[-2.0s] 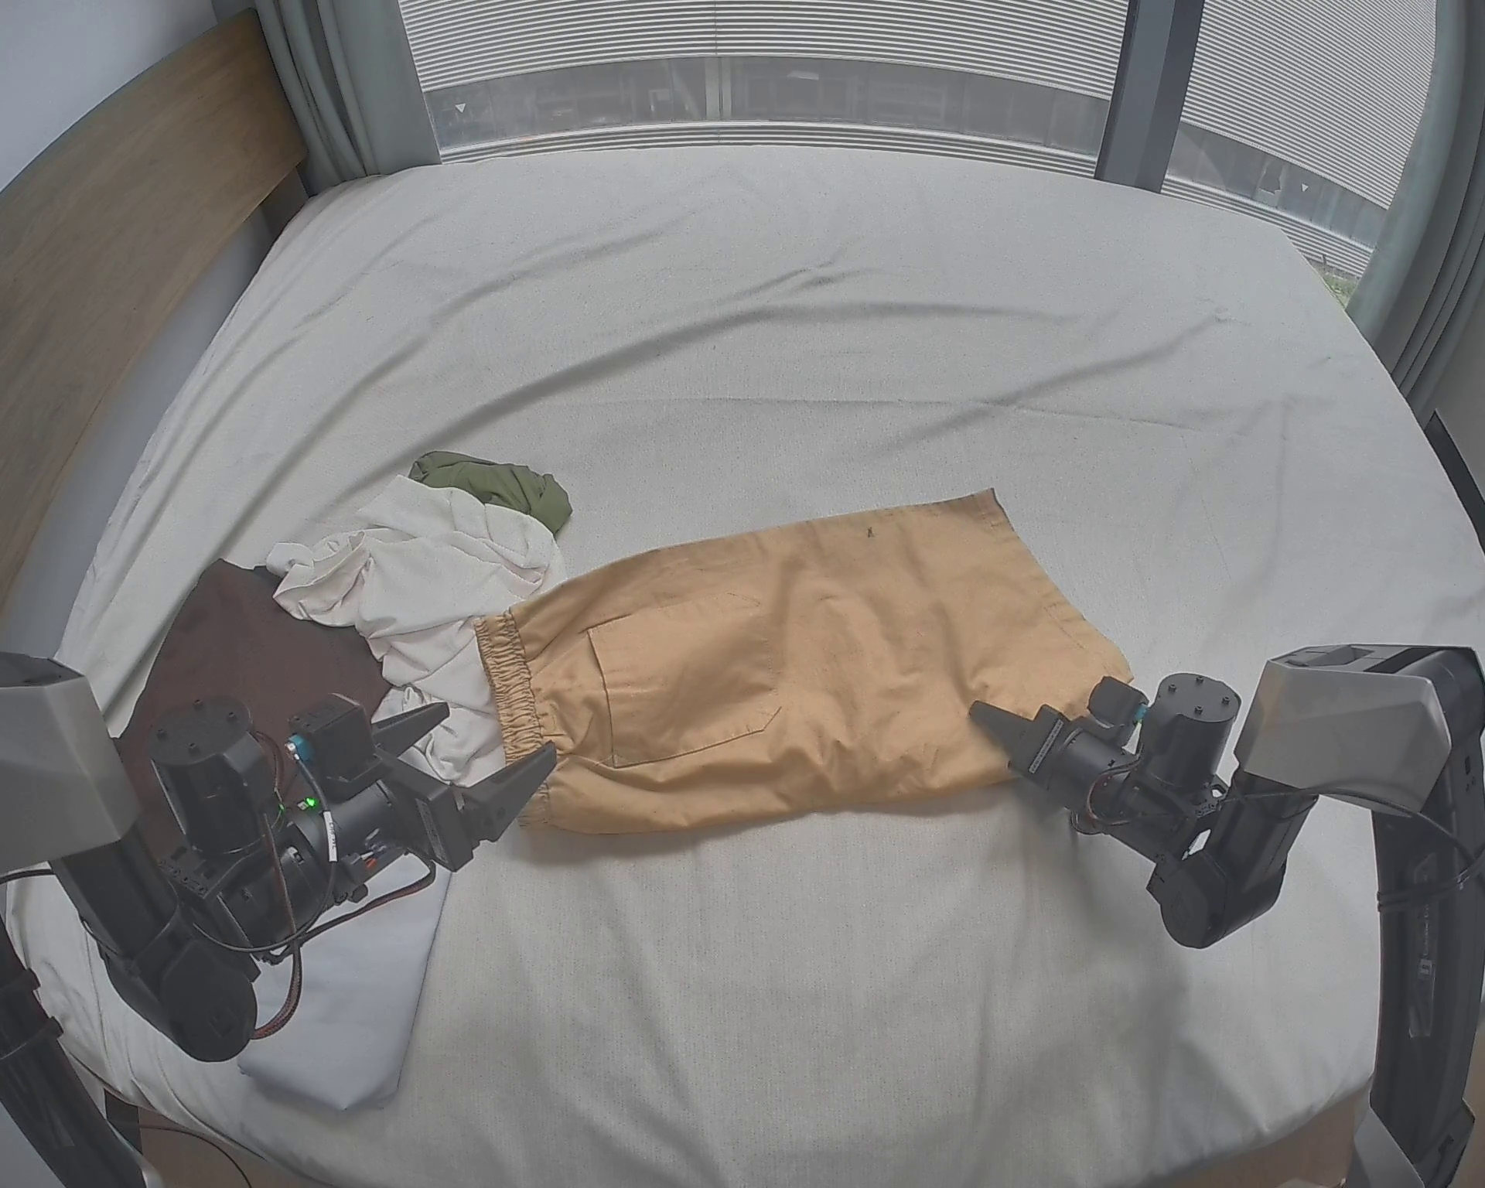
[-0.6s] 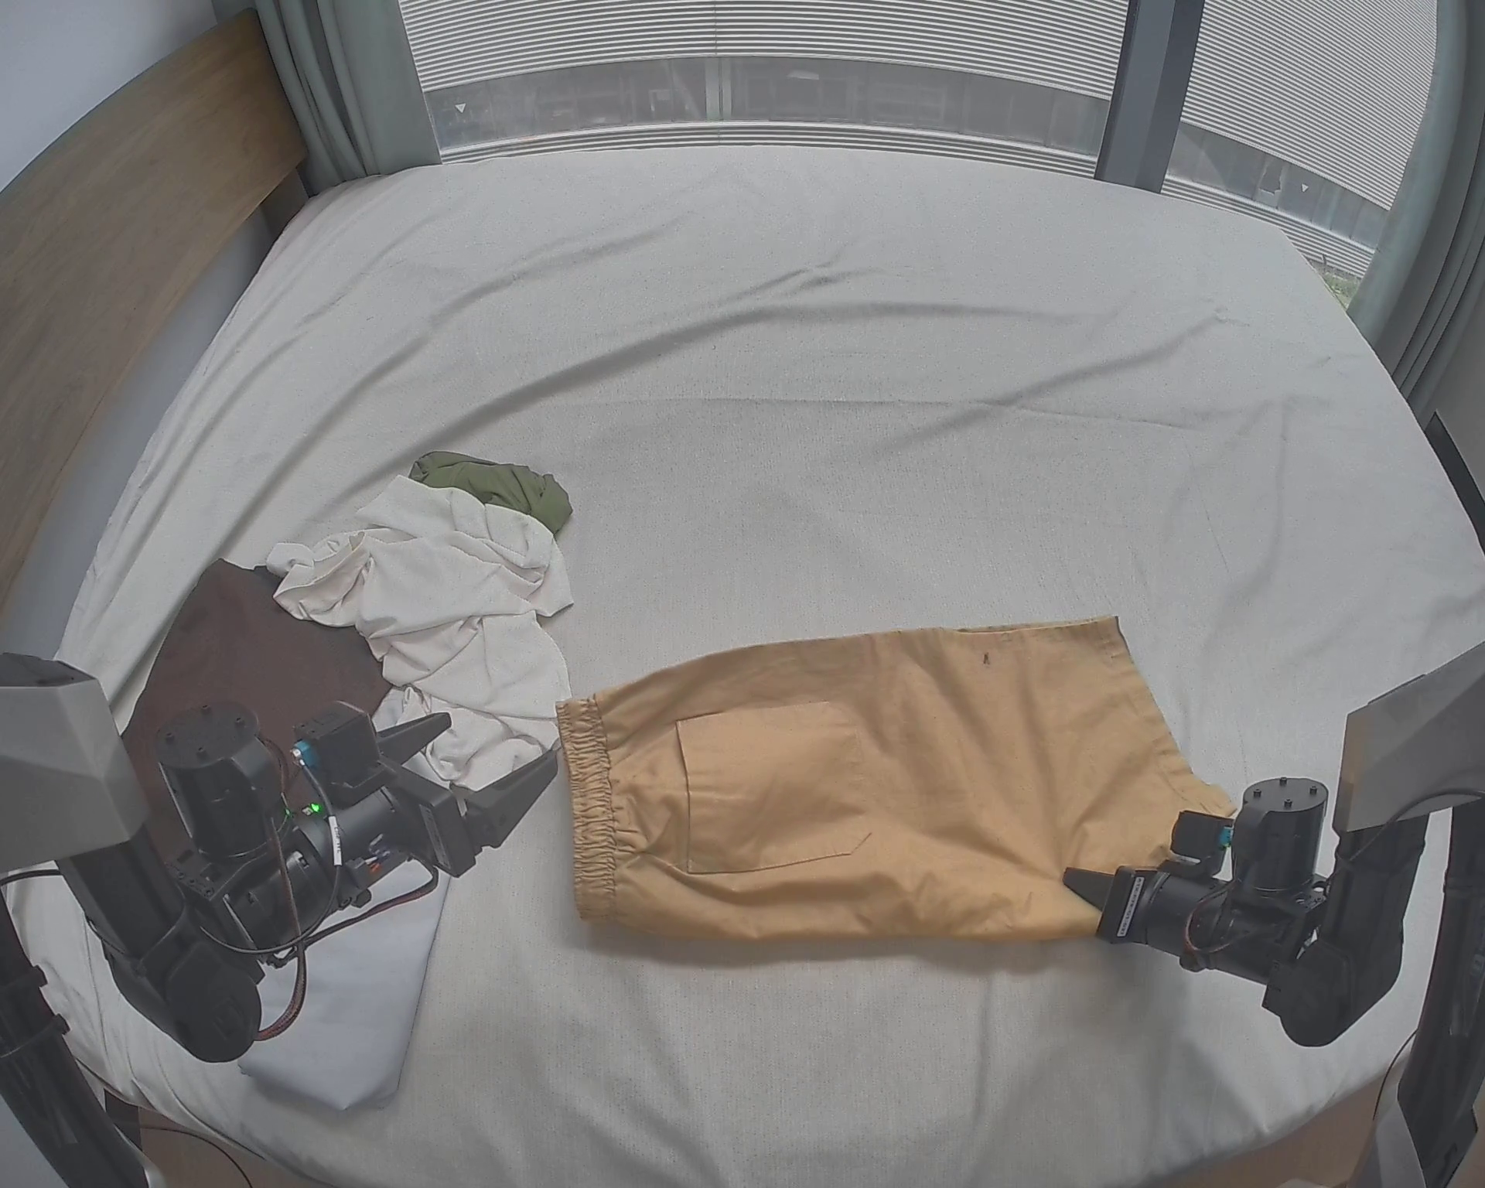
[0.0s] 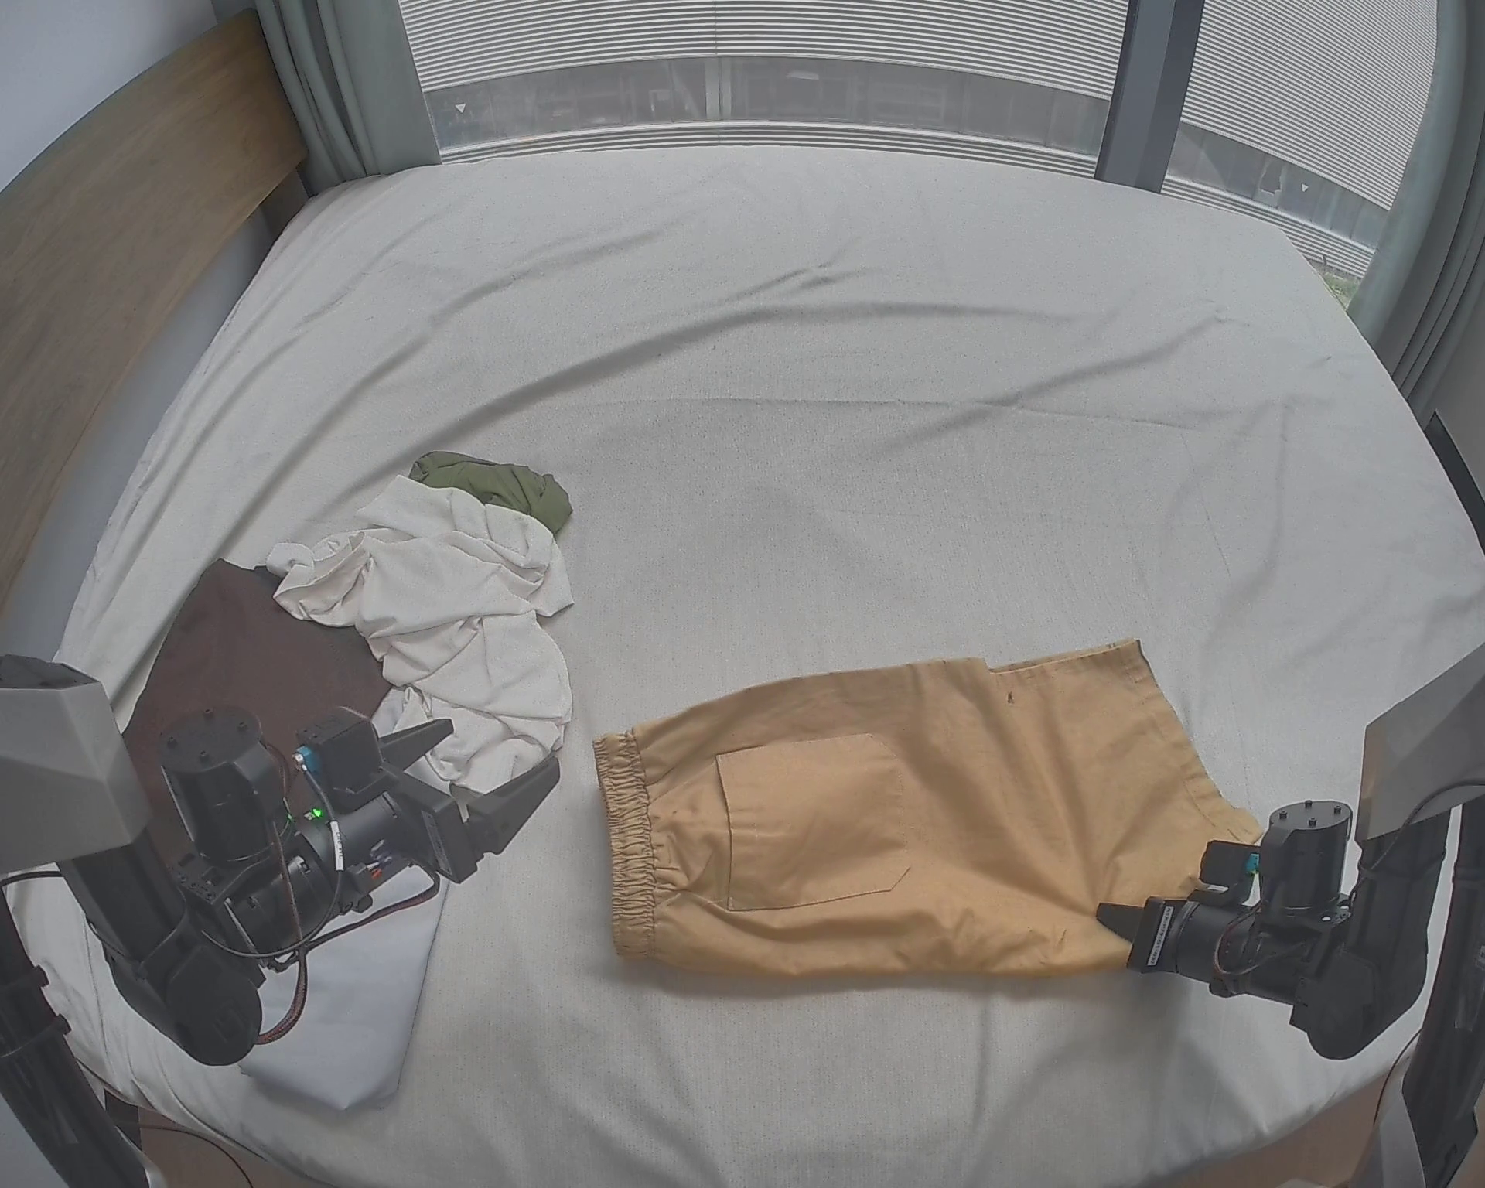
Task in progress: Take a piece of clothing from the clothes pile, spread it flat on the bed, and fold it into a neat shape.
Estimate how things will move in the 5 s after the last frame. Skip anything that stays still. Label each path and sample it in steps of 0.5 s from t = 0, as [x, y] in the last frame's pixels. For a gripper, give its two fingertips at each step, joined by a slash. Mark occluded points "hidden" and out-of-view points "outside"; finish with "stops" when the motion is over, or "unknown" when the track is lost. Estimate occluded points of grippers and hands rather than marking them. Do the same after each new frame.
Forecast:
robot's left gripper: [451, 725]/[552, 765] [453, 726]/[554, 767] [467, 745]/[568, 788] [488, 776]/[589, 818] [532, 816]/[628, 840] [563, 843]/[655, 858] [597, 856]/[689, 858] [632, 856]/[718, 840] [658, 852]/[738, 822] [674, 843]/[720, 821] [666, 815]/[675, 810]
robot's right gripper: [1104, 907]/[1108, 908] [1083, 907]/[1133, 908] [1164, 822]/[1228, 838] [1199, 691]/[1258, 708] [1148, 682]/[1209, 695] [1142, 687]/[1204, 700] [1140, 687]/[1202, 700] [1138, 692]/[1200, 705] [1132, 693]/[1194, 704] [1126, 705]/[1189, 715] [1126, 709]/[1189, 719]

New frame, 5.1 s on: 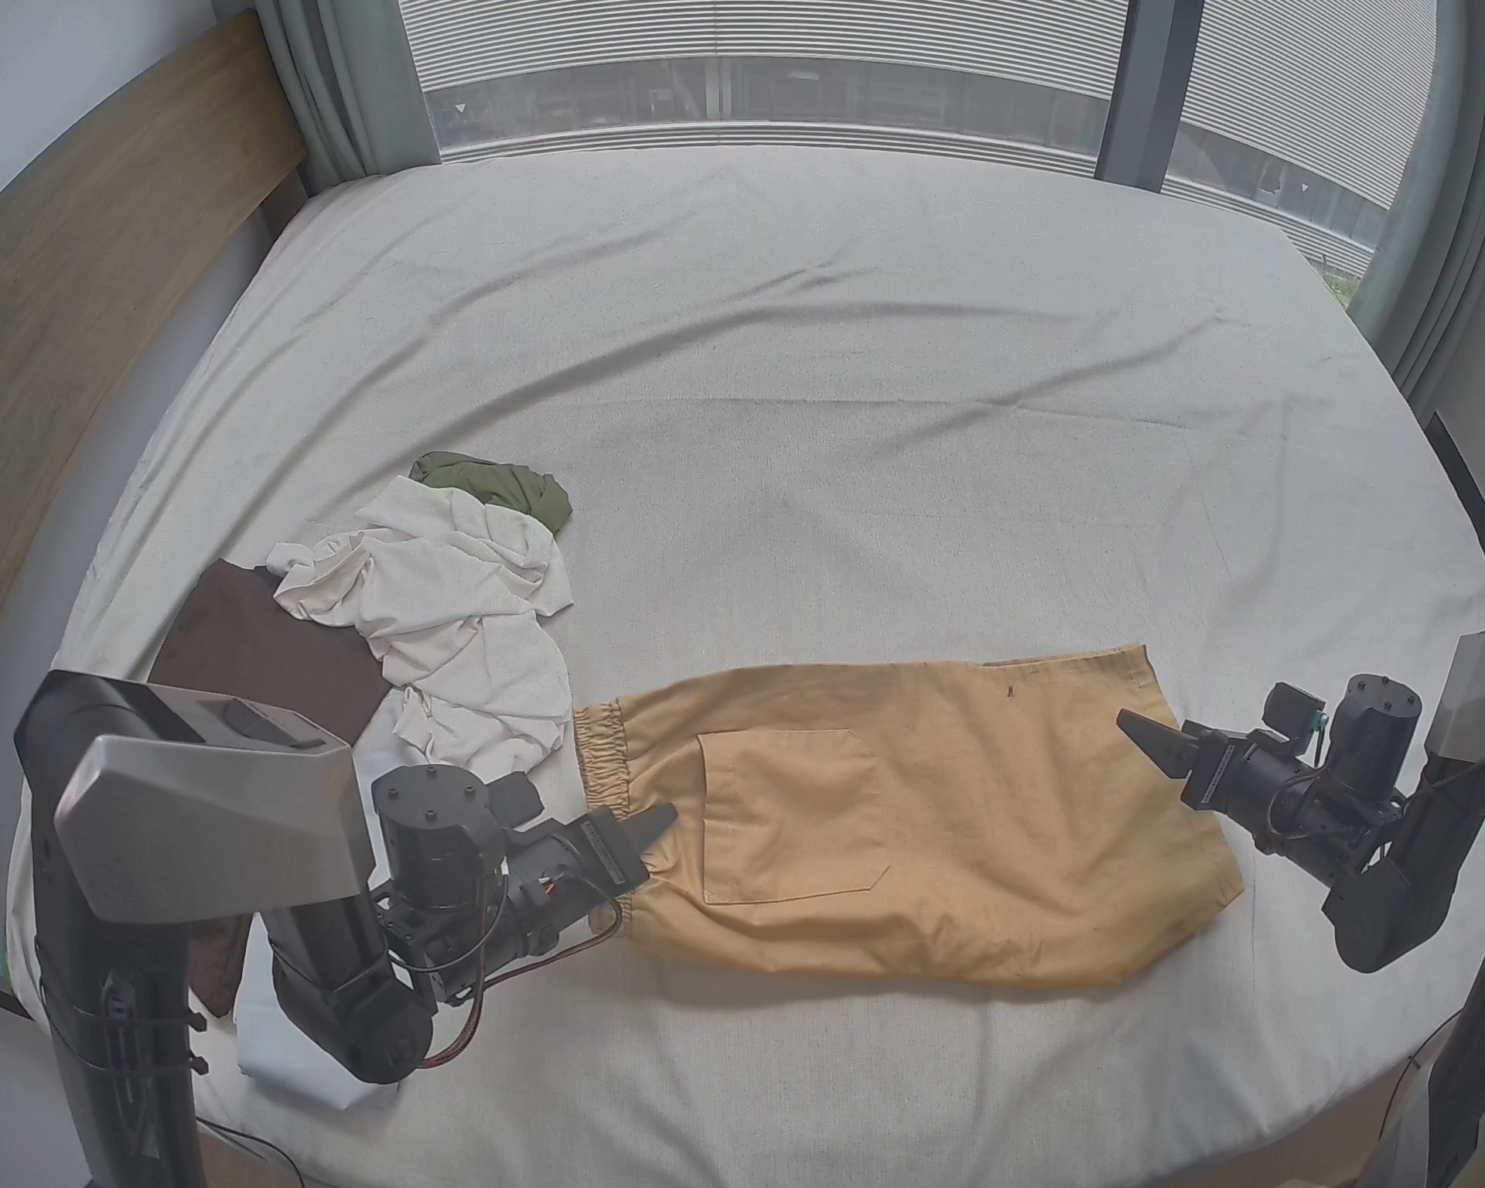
tan shorts: [914, 819] [881, 825] [854, 826] [829, 828] [839, 830] [872, 832] [906, 834] [940, 835] [958, 828] [972, 828] [974, 832]
robot's left gripper: [656, 812]/[666, 807] [612, 818]/[622, 815] [579, 810]/[589, 806] [551, 806]/[560, 802] [597, 808]/[607, 805] [679, 761]/[689, 758] [786, 769]/[797, 767] [858, 790]/[870, 789] [935, 767]/[949, 765] [998, 767]/[1011, 765] [1018, 791]/[1032, 789]
robot's right gripper: [1126, 710]/[1189, 720] [1126, 713]/[1189, 723] [1122, 718]/[1185, 728] [1119, 717]/[1183, 726] [1112, 717]/[1176, 726] [1112, 715]/[1175, 723] [1112, 700]/[1175, 707] [1112, 691]/[1175, 699] [1119, 674]/[1181, 684] [1123, 664]/[1184, 674] [1123, 662]/[1185, 672]

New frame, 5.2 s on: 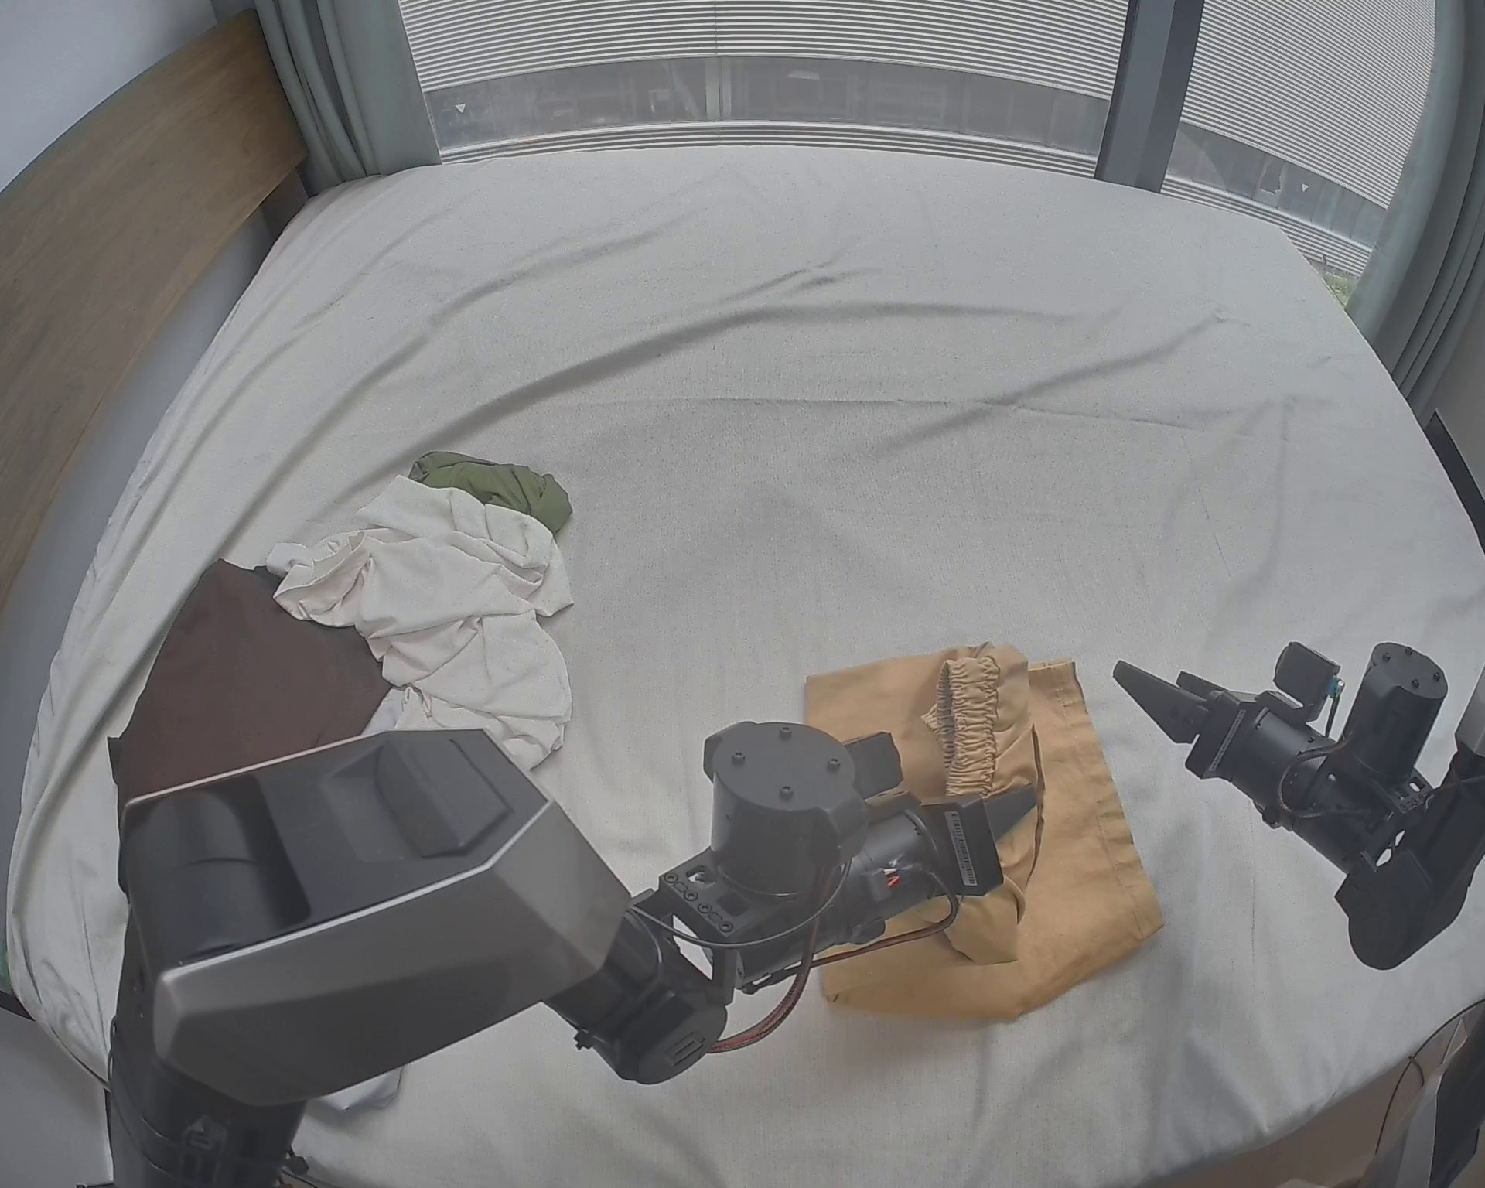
robot's left gripper: [1007, 793]/[1034, 791] [939, 799]/[1045, 790] [874, 780]/[984, 772] [728, 740]/[836, 723] [552, 725]/[644, 726] [484, 770]/[581, 809] [467, 854]/[564, 927] [473, 875]/[567, 949] stops
robot's right gripper: [1123, 660]/[1185, 670] [1128, 650]/[1188, 661] [1122, 662]/[1182, 672] [1104, 686]/[1166, 693] [1080, 724]/[1144, 728] [1077, 732]/[1141, 736] [1087, 735]/[1152, 739] [1126, 752]/[1193, 756] [1083, 846]/[1153, 842] [1034, 882]/[1097, 882] [1045, 893]/[1056, 893]

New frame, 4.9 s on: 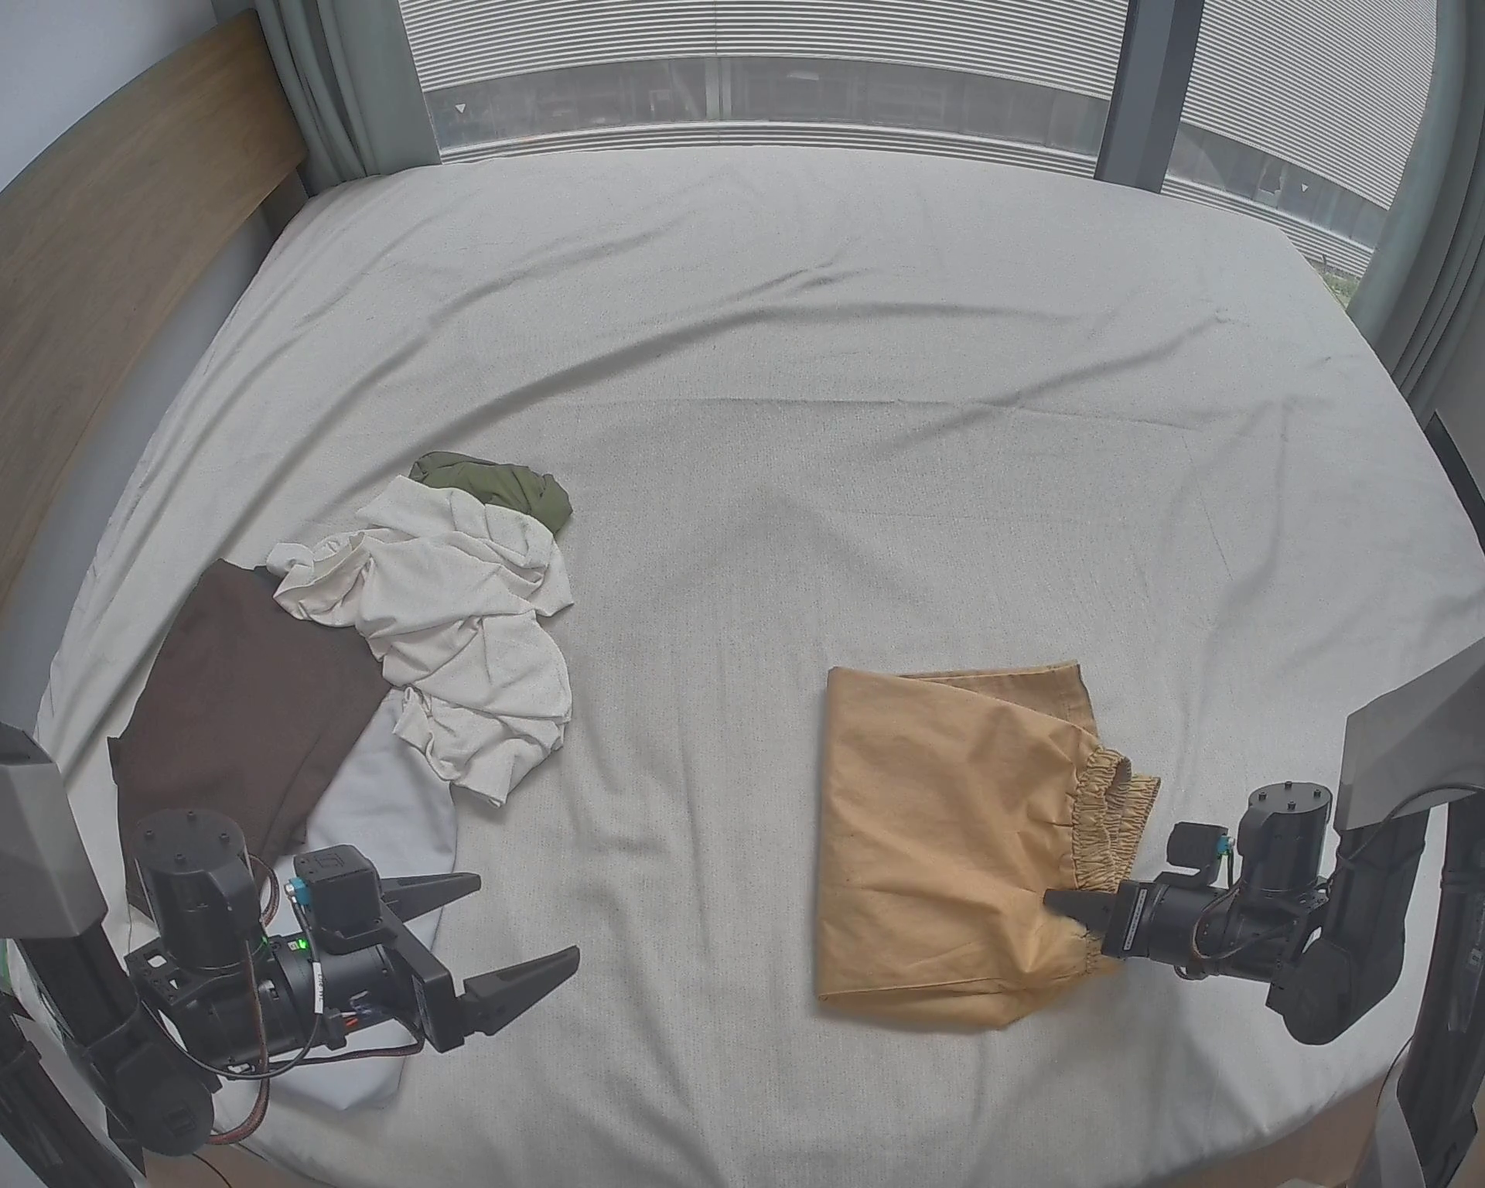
tan shorts: [970, 845] [968, 838] [968, 777] [954, 701] [917, 589] [891, 529] [868, 483] [835, 480] [840, 550] [866, 564] [870, 568]
robot's left gripper: [479, 880]/[573, 954] [479, 879]/[573, 953] [478, 877]/[572, 950] [478, 879]/[572, 951] [478, 874]/[572, 946] [478, 872]/[572, 943] [478, 873]/[571, 943] [474, 871]/[567, 939] [473, 870]/[567, 938] [474, 871]/[568, 939] [472, 850]/[562, 909]
robot's right gripper: [1048, 893]/[1057, 893] [1048, 846]/[1057, 845] [1034, 736]/[1042, 733] [1009, 628]/[1017, 628] [973, 501]/[982, 505] [935, 433]/[945, 439] [900, 392]/[910, 398] [867, 419]/[878, 424] [904, 559]/[915, 563] [931, 595]/[963, 606] [967, 601]/[1031, 616]

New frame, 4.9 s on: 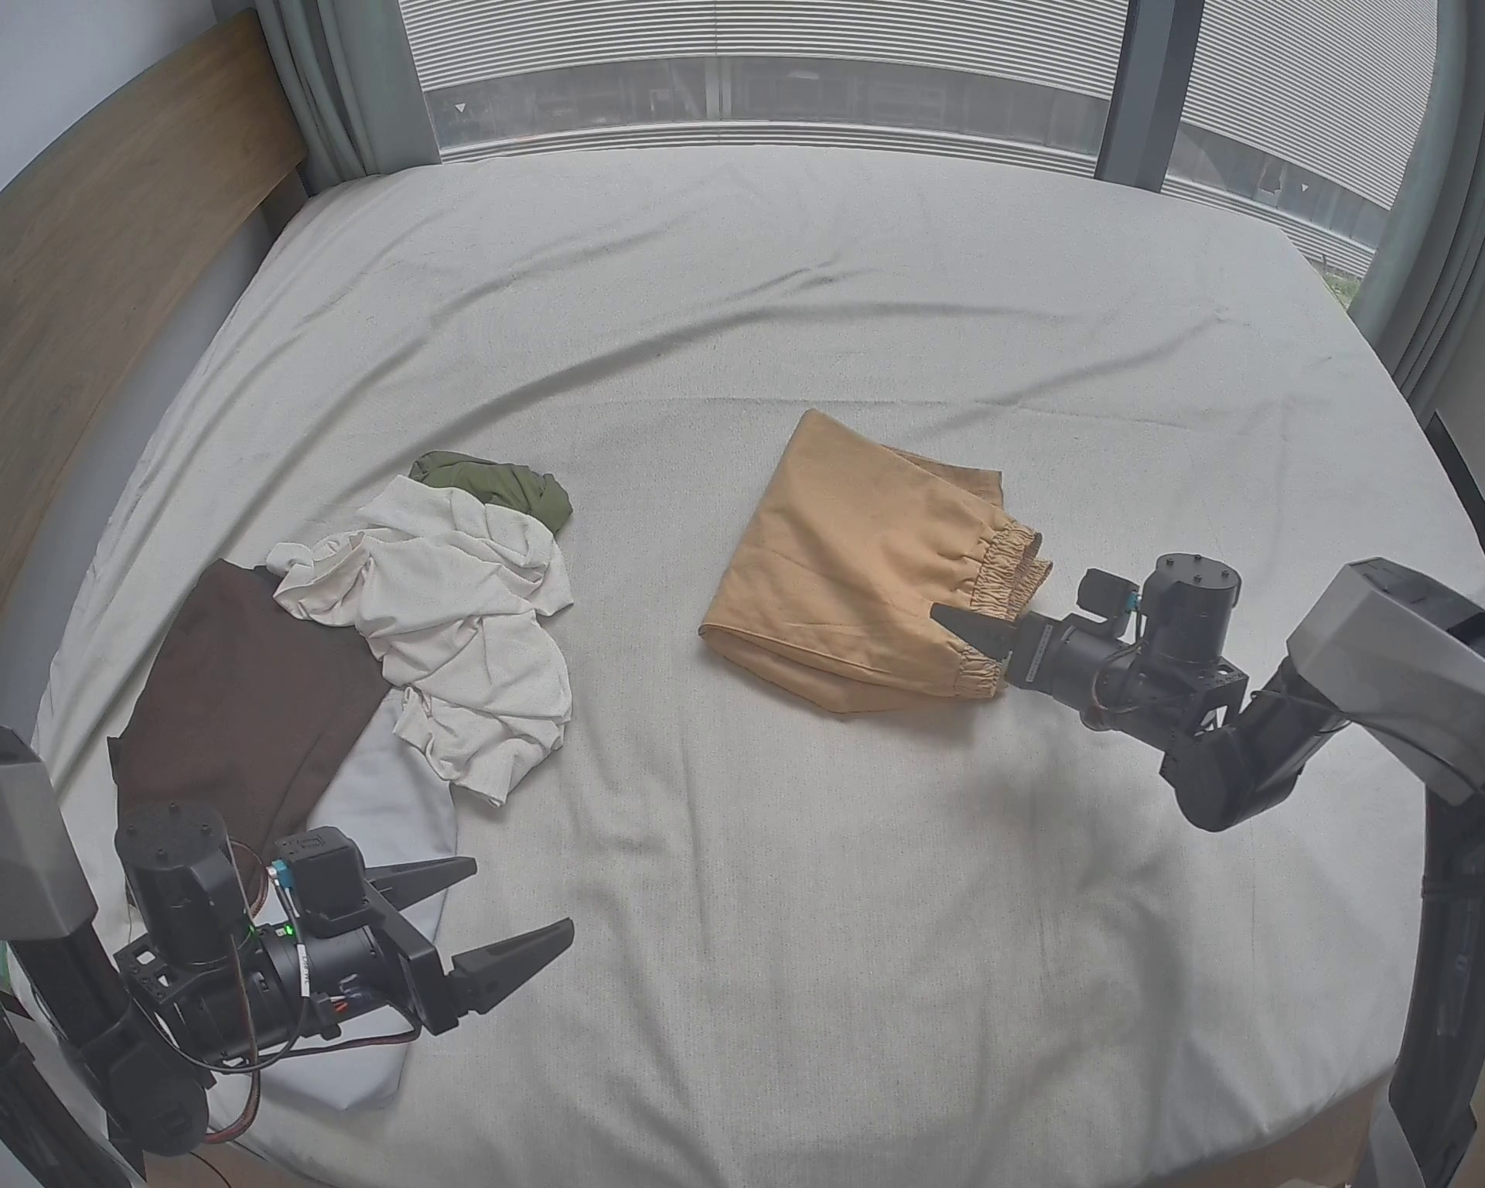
robot's left gripper: [474, 860]/[566, 923] [428, 767]/[499, 835] [328, 746]/[383, 848] [244, 885]/[305, 1007] [175, 985]/[240, 1119] [115, 996]/[197, 1117] [117, 1000]/[220, 1105] [59, 975]/[169, 1051] [72, 997]/[179, 1061] stops
robot's right gripper: [946, 604]/[1009, 619] [1089, 562]/[1149, 578] [1218, 555]/[1261, 561] [1370, 642]/[1380, 616] [1467, 900]/[1468, 811] [1431, 993]/[1466, 914] [1388, 1028]/[1444, 947] [1411, 980]/outside [1428, 963]/outside [1394, 998]/[1469, 944] [1398, 990]/[1476, 938]

